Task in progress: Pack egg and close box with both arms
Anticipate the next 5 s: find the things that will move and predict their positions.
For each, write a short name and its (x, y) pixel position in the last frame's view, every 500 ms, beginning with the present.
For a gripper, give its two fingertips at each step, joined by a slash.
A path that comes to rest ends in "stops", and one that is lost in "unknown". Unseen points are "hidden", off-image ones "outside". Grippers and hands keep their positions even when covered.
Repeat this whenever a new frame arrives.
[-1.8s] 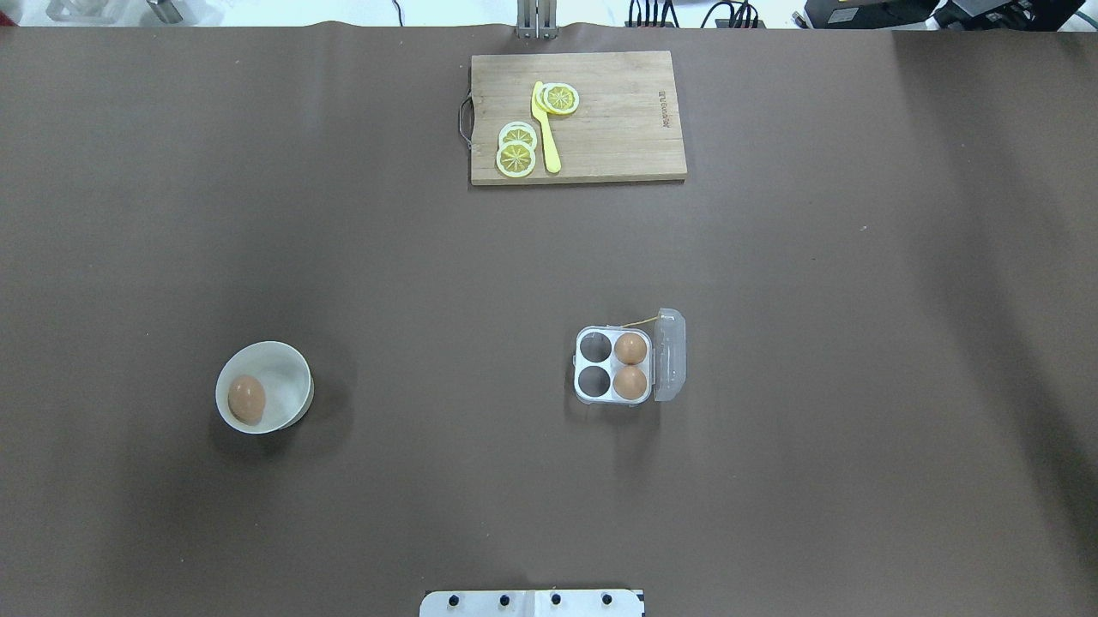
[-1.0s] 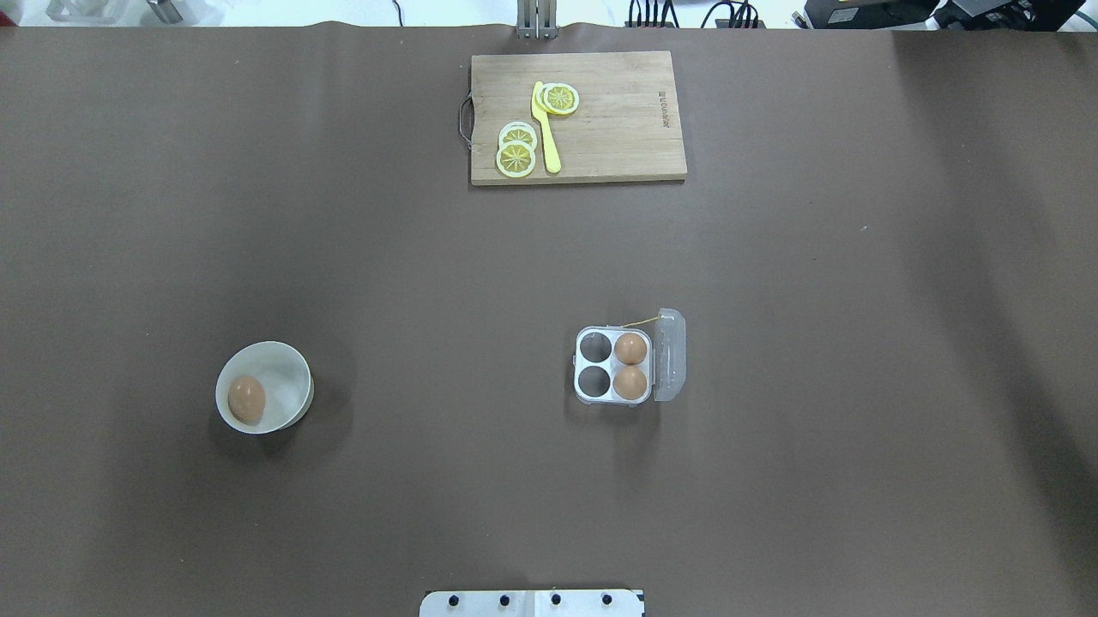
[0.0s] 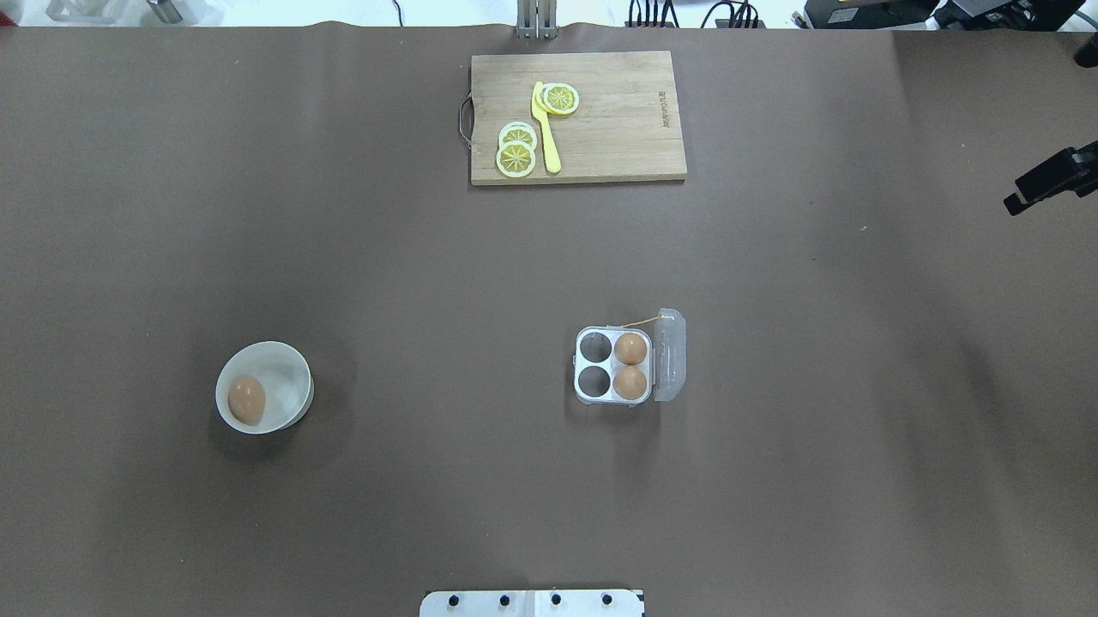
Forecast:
brown egg: (245, 398) (245, 398) (245, 398) (245, 398) (245, 398) (246, 398) (249, 400) (252, 402) (256, 401) (259, 388) (262, 349)
robot's left gripper: outside outside (36, 215)/(94, 218) (151, 304)/(213, 293) (215, 367)/(279, 351) (233, 394)/(294, 379) (238, 403)/(291, 391) (236, 408)/(289, 396) (244, 404)/(283, 398) (247, 395)/(279, 390) (251, 350)/(283, 349)
robot's right gripper: (1015, 206)/(1080, 189) (935, 194)/(997, 173) (854, 203)/(916, 183) (817, 216)/(881, 198) stops

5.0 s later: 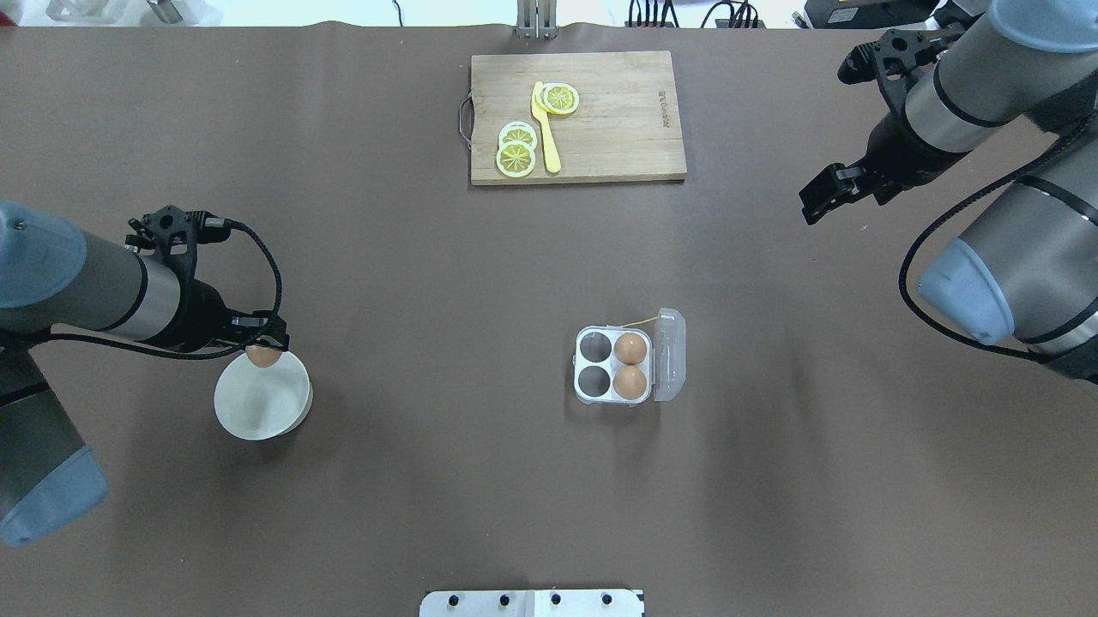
brown egg: (263, 344) (364, 287) (437, 254) (509, 286) (565, 324) (599, 350) (601, 357) (603, 364) (601, 372) (595, 381) (595, 381)
robot's left gripper: (254, 345)/(286, 345) (360, 280)/(390, 285) (430, 248)/(455, 256) (511, 283)/(535, 299) (568, 320)/(587, 342) (593, 340)/(613, 363) (591, 346)/(610, 370) (595, 358)/(614, 381) (598, 358)/(618, 381) (594, 354)/(621, 385) (585, 347)/(624, 394)

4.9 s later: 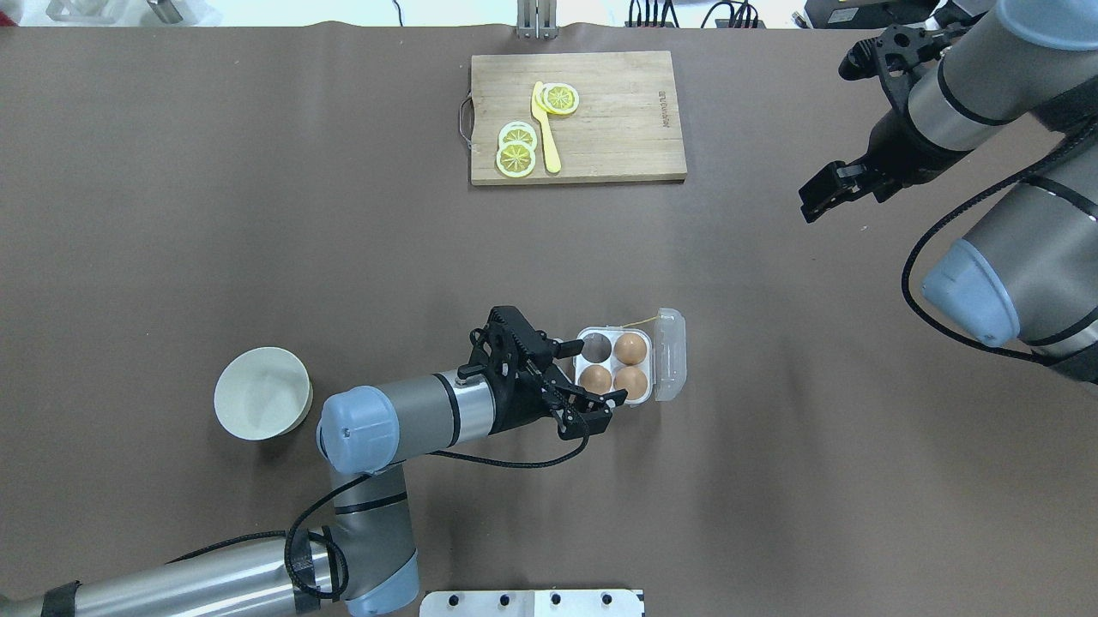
robot's left gripper: (584, 347)/(624, 394) (589, 339)/(629, 385) (574, 307)/(620, 342) (526, 251)/(576, 275) (399, 184)/(446, 195) (285, 166)/(330, 167) (255, 168)/(299, 167) (227, 151)/(271, 145) (99, 93)/(146, 84) outside/(23, 84) outside
robot's right gripper: (811, 213)/(876, 194) (811, 213)/(876, 195) (808, 213)/(874, 198) (777, 231)/(839, 225) (768, 273)/(781, 271) (723, 321)/(723, 321) (655, 351)/(655, 351) (625, 320)/(625, 320) (666, 258)/(667, 259) (765, 185)/(803, 185) (886, 139)/(960, 131)

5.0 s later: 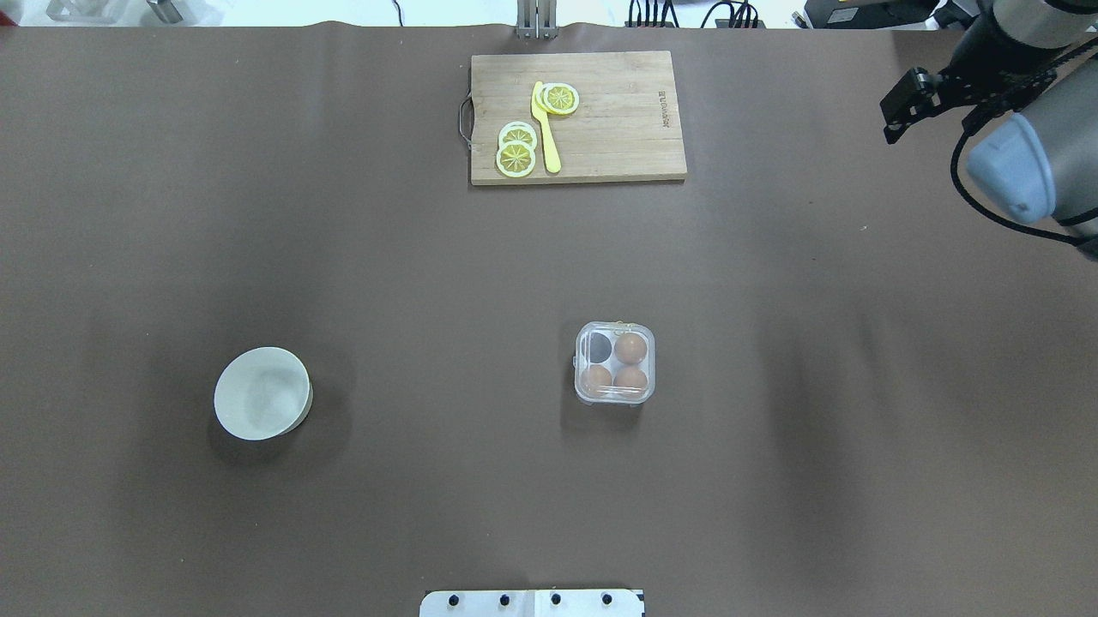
robot's right gripper: (897, 140)/(970, 131) (1052, 172)/outside outside outside outside outside stops

